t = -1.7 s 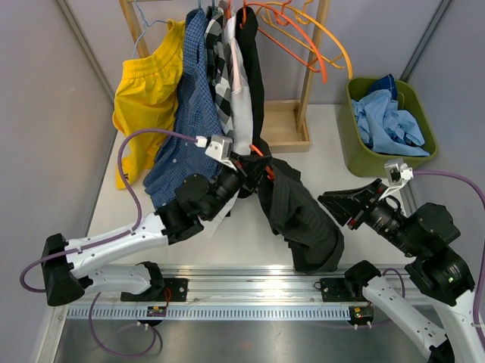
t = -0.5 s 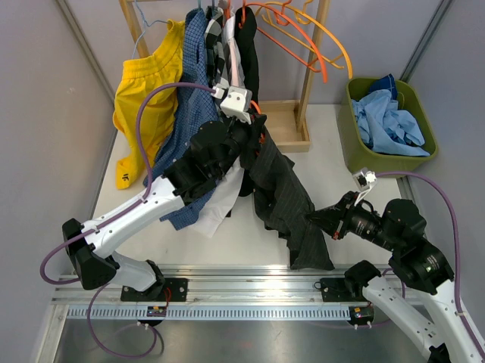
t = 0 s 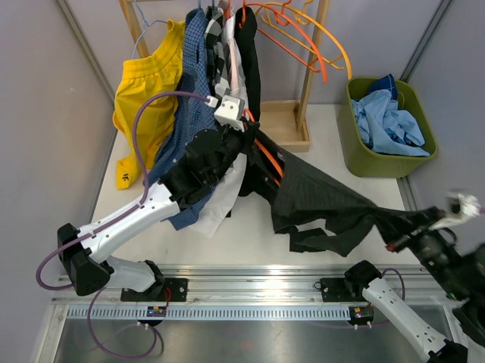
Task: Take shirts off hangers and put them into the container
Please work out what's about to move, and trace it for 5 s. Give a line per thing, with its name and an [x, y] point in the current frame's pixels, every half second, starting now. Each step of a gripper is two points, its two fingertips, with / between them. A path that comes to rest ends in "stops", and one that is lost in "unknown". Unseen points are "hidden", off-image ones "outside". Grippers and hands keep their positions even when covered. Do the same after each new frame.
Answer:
dark pinstriped shirt: [314, 198] [296, 212] [290, 215] [284, 218] stops
orange hanger: [267, 157] [241, 181] [222, 195] [204, 208] [205, 209] [218, 202] [216, 200] [217, 200] [221, 197] [247, 186] [353, 126]
robot's left gripper: [255, 121]/[255, 121] [231, 136]/[231, 136] [239, 191]/[240, 191] [164, 181]/[165, 181] [189, 167]/[189, 167] [197, 160]/[198, 159] [204, 158]/[205, 158] [204, 157]/[206, 157] [179, 154]/[210, 151] [131, 158]/[143, 164] [162, 168]/[179, 173]
robot's right gripper: [370, 205]/[370, 205] [340, 197]/[340, 197] [310, 183]/[310, 183] [291, 200]/[291, 200] [265, 223]/[280, 211] [240, 233]/[259, 214] [232, 224]/[252, 205] [242, 213]/[245, 211] [249, 215]/[251, 212] [291, 215]/[293, 212] [391, 175]/[394, 174]

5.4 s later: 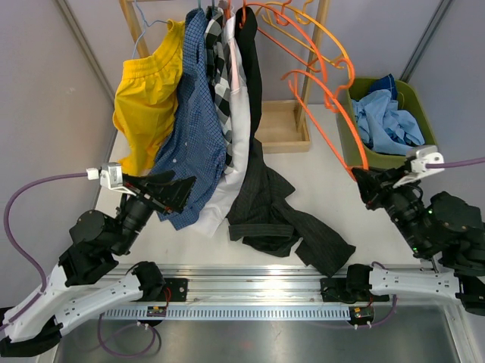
dark pinstriped shirt: [282, 219] [282, 219] [282, 219] [282, 219] [282, 219] [282, 219] [282, 219] [282, 219] [282, 219] [282, 219] [284, 210]
orange hanger: [327, 117] [292, 102] [281, 63] [277, 37] [281, 42] [292, 42] [302, 38] [303, 38] [307, 44] stops
robot's left gripper: [174, 171]/[194, 175] [175, 174]/[194, 178] [168, 177]/[186, 182] [168, 178]/[185, 183] [165, 178]/[182, 184] [167, 178]/[184, 183] [168, 178]/[186, 183] [168, 178]/[186, 183] [173, 178]/[191, 183] [174, 181]/[192, 185] [174, 182]/[193, 186]
robot's right gripper: [354, 166]/[358, 165] [315, 143]/[319, 142] [296, 85]/[300, 85] [284, 54]/[287, 53] [287, 74]/[290, 73] [313, 66]/[317, 66] [317, 65]/[320, 66] [305, 78]/[336, 82] [287, 155]/[314, 151] [273, 230]/[297, 225] [249, 209]/[268, 207]

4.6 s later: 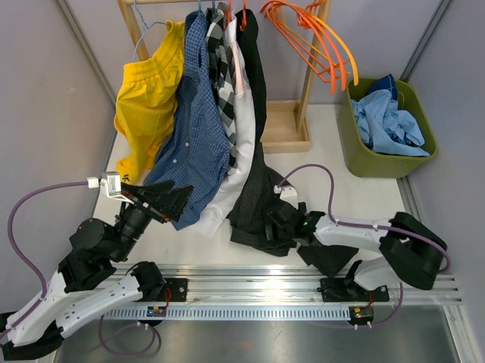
dark pinstriped shirt: [282, 219] [284, 208] [286, 197] [326, 167] [381, 147] [409, 153] [325, 175] [294, 188] [294, 190] [294, 190] [299, 183]
robot's left gripper: [174, 181]/[192, 185] [174, 182]/[193, 186] [176, 184]/[195, 187] [188, 186]/[207, 191] [195, 189]/[213, 196] [196, 190]/[215, 197] [187, 193]/[204, 201] [185, 194]/[202, 201] stops
robot's right gripper: [270, 231]/[294, 226] [253, 209]/[264, 208] [303, 195]/[303, 195] [364, 159]/[364, 159] [435, 136]/[435, 136] [464, 137]/[464, 137] [323, 135]/[323, 135] [318, 166]/[318, 166] [298, 193]/[323, 195] [294, 189]/[318, 192] [304, 186]/[306, 186]

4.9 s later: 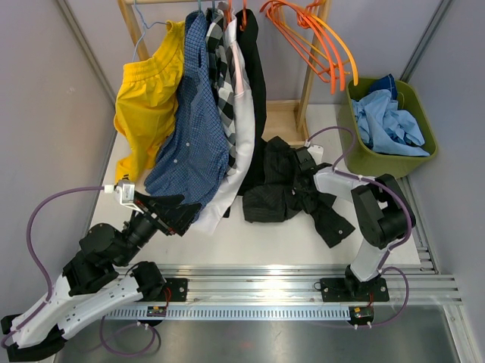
dark pinstriped shirt: [294, 189] [335, 142] [377, 94] [414, 49] [405, 44] [386, 76] [383, 101] [385, 104] stops
robot's left gripper: [183, 195]/[200, 202] [184, 195]/[201, 202] [189, 194]/[207, 201] [188, 189]/[206, 196] [191, 189]/[211, 195] [190, 193]/[209, 198] [186, 194]/[204, 199] [179, 195]/[197, 200] stops
robot's right gripper: [304, 186]/[305, 187] [344, 167]/[347, 168] [392, 98]/[394, 100] [446, 4]/[448, 6] outside [392, 121]/[394, 123] [389, 127]/[391, 129] [388, 95]/[406, 114] [395, 62]/[422, 78] [321, 86]/[345, 82] [270, 68]/[292, 60]

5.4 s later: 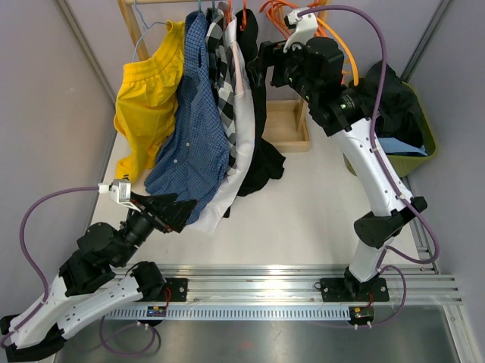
black button-up shirt: [256, 116] [257, 116] [258, 113] [260, 110] [262, 106] [272, 99] [296, 134] [305, 183] [295, 215] [292, 223] [291, 223]
orange hanger: [245, 36] [245, 36] [245, 35] [246, 33] [250, 29] [273, 33] [305, 82] [308, 142] [289, 187] [283, 193] [282, 189]
robot's left gripper: [177, 194]/[195, 199] [174, 194]/[192, 199] [171, 196]/[188, 202] [166, 198]/[181, 204] [165, 199]/[181, 204] [166, 200]/[182, 205] [177, 194]/[195, 198] [231, 173]/[253, 183] [264, 164]/[284, 179] [276, 165]/[294, 180] [284, 166]/[302, 179]
robot's right gripper: [250, 65]/[276, 58] [250, 58]/[267, 55] [247, 60]/[257, 57] [249, 60]/[252, 59] [257, 50]/[260, 50] [282, 48]/[285, 48] [333, 102]/[336, 102] [318, 191]/[320, 190] [314, 220]/[315, 219] [311, 216]/[312, 215] [304, 211]/[305, 210]

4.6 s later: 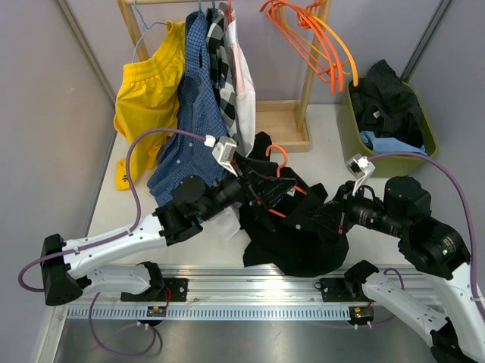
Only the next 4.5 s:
black button-up shirt: [292, 223] [290, 223] [291, 221] [285, 208] [275, 194] [280, 204] [272, 218] [257, 226] [256, 230] [254, 233]
orange hanger: [283, 191] [281, 189] [282, 190] [268, 169] [248, 147] [232, 171] [239, 192] [243, 194] [232, 185] [221, 177]
robot's left gripper: [278, 165]/[295, 179] [286, 167]/[300, 176] [288, 169]/[289, 169] [278, 148]/[279, 149] [245, 118]/[245, 118] [218, 151]/[218, 152] [208, 164]/[208, 164] [247, 156]/[248, 156] [222, 135]/[222, 135] [176, 136]/[176, 136]
robot's right gripper: [308, 212]/[310, 211] [304, 211]/[305, 211] [307, 210]/[309, 209] [297, 208]/[314, 198] [305, 208]/[305, 208] [342, 190]/[342, 190] [313, 185]/[313, 185] [278, 206]/[278, 206] [274, 221]/[274, 221] [276, 224]/[280, 223]

